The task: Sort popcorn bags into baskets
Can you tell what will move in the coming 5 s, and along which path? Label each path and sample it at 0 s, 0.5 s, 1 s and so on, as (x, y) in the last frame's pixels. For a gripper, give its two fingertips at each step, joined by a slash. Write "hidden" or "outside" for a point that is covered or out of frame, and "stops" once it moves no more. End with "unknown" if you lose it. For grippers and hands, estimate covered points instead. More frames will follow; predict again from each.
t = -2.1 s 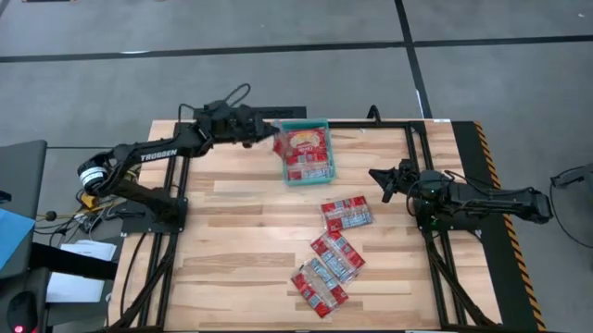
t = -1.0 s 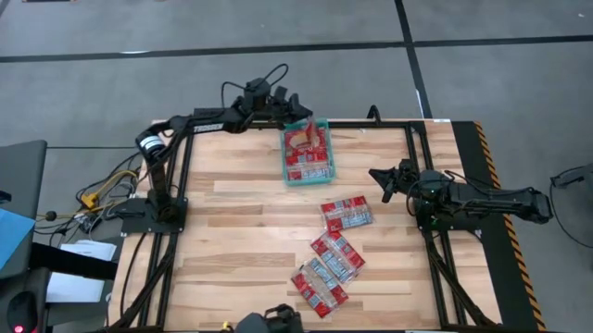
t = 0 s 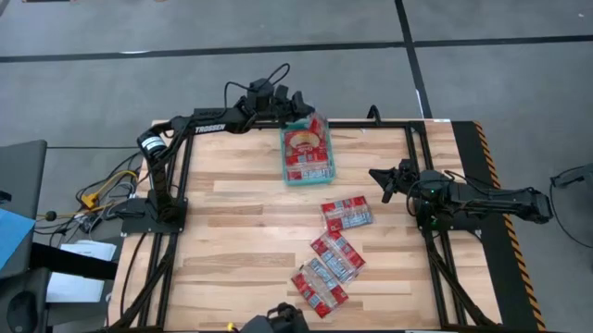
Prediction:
red popcorn bag: (316, 127) (316, 129) (317, 130) (316, 130) (317, 130) (317, 130) (316, 130) (315, 130) (313, 132) (311, 134) (309, 137)
robot's left gripper: (314, 107)/(314, 107) (314, 108)/(314, 108) (316, 109)/(316, 109) (316, 108)/(316, 108) (316, 109)/(316, 109) (319, 112)/(319, 112) (321, 111)/(321, 111) (324, 109)/(324, 109) (320, 119)/(320, 119) (310, 123)/(310, 123) (290, 127)/(290, 127)

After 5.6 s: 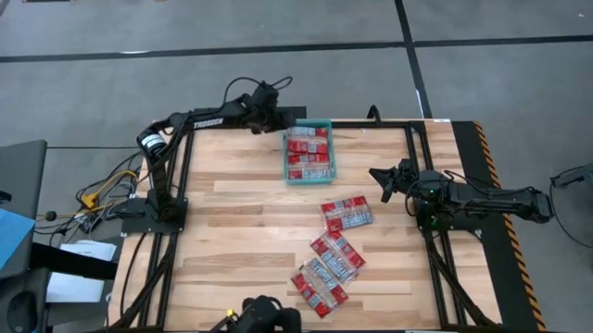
red popcorn bag: (347, 214) (347, 214) (347, 214) (347, 214) (347, 214) (336, 214) (314, 212) (305, 209) (303, 209) (297, 207) (297, 212)
robot's left gripper: (285, 125)/(292, 123) (281, 122)/(287, 120) (303, 160)/(309, 166) (304, 191)/(312, 200) (288, 195)/(294, 206) (272, 195)/(280, 199) (278, 208)/(287, 210) (279, 200)/(288, 201) (279, 198)/(287, 200) (282, 202)/(290, 204) (285, 206)/(286, 206)
robot's right gripper: (369, 171)/(370, 170) (369, 171)/(370, 170) (366, 179)/(367, 177) (365, 189)/(366, 189) (370, 195)/(370, 195) (363, 205)/(363, 205) (333, 215)/(334, 214) (333, 213)/(333, 212) (331, 214)/(331, 214) (320, 213)/(320, 212) (320, 212)/(321, 211)

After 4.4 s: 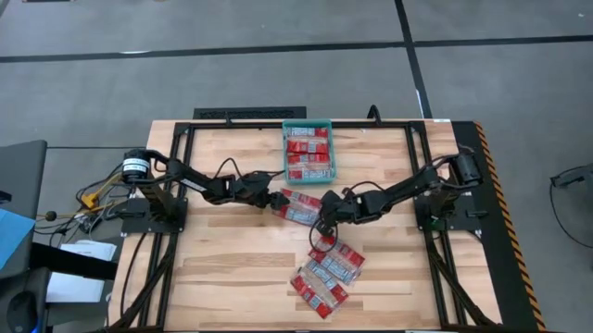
red popcorn bag: (297, 207) (297, 208) (298, 216) (302, 185) (306, 171) (309, 163) stops
robot's left gripper: (281, 201)/(290, 204) (284, 205)/(287, 206) (286, 207)/(286, 207) (288, 177)/(288, 177) (292, 153)/(292, 153) (301, 158)/(302, 158) (296, 161)/(301, 160) (286, 161)/(293, 160) (278, 177)/(285, 180) (292, 208)/(297, 215) (295, 219)/(300, 225)
robot's right gripper: (321, 213)/(322, 212) (320, 212)/(321, 211) (329, 205)/(330, 204) (345, 186)/(345, 186) (349, 188)/(349, 188) (349, 189)/(350, 187) (349, 189)/(350, 187) (349, 189)/(350, 187) (352, 218)/(353, 216) (365, 261)/(365, 260) (348, 262)/(348, 262)

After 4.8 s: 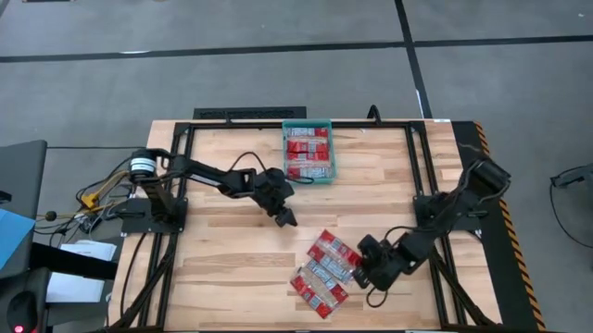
red popcorn bag: (335, 256) (321, 248) (312, 240) (309, 240) (305, 240) (302, 240) (301, 224) (297, 174) (298, 142) (305, 135) (307, 136)
robot's left gripper: (293, 216)/(298, 222) (298, 222)/(304, 227) (292, 224)/(298, 230) (277, 219)/(285, 224) (284, 231)/(291, 236) (286, 232)/(291, 235) (293, 220)/(293, 220) (286, 160)/(286, 160) (287, 132)/(287, 132) (294, 130)/(294, 130) (293, 129)/(298, 129)
robot's right gripper: (356, 267)/(356, 266) (343, 257)/(344, 256) (335, 243)/(336, 242) (333, 243)/(334, 242) (327, 240)/(327, 239) (314, 238)/(314, 238) (325, 220)/(326, 219) (342, 197)/(342, 196) (343, 193)/(344, 193) stops

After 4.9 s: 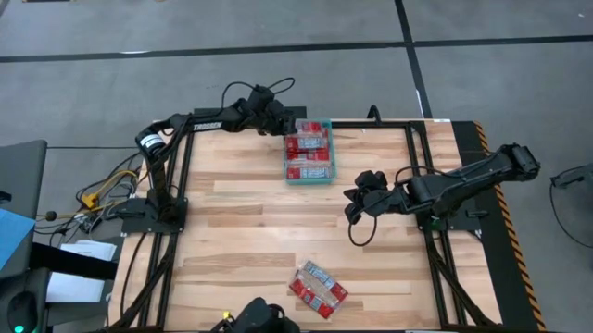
red popcorn bag: (319, 289) (319, 289) (319, 289) (319, 289) (319, 289) (319, 289) (319, 289) (317, 287) (306, 281) (296, 274) (292, 268)
robot's left gripper: (294, 129)/(297, 129) (287, 121)/(295, 121) (277, 139)/(282, 143) (269, 197)/(272, 205) (275, 233)/(280, 239) (280, 242)/(285, 247) (279, 243)/(284, 248) (279, 244)/(284, 249) (279, 245)/(284, 250) (277, 251)/(281, 257) (274, 258)/(279, 264)
robot's right gripper: (344, 193)/(345, 192) (344, 193)/(345, 192) (337, 230)/(337, 229) (328, 289)/(328, 288) (341, 311)/(341, 310) (332, 299)/(332, 298) (318, 283)/(319, 283) (335, 304)/(335, 304) (317, 272)/(317, 272) (312, 283)/(312, 282) (307, 284)/(307, 284)

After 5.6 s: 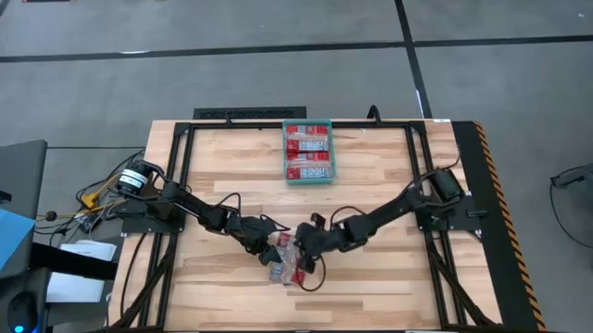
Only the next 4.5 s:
red popcorn bag: (290, 259) (291, 259) (288, 257) (287, 255) (285, 241) (282, 193) (294, 169) (305, 148) (306, 159) (309, 164)
robot's left gripper: (274, 258)/(279, 264) (275, 253)/(280, 259) (274, 252)/(280, 257) (277, 247)/(281, 250) (282, 243)/(282, 244) (276, 188)/(276, 188) (284, 149)/(284, 149) (300, 142)/(300, 142) (302, 153)/(302, 153) (306, 144)/(305, 151)
robot's right gripper: (294, 247)/(294, 247) (305, 267)/(305, 266) (296, 260)/(297, 259) (293, 252)/(293, 252) (323, 238)/(323, 237) (332, 221)/(332, 220) (331, 214)/(331, 213) (337, 212)/(338, 211) stops

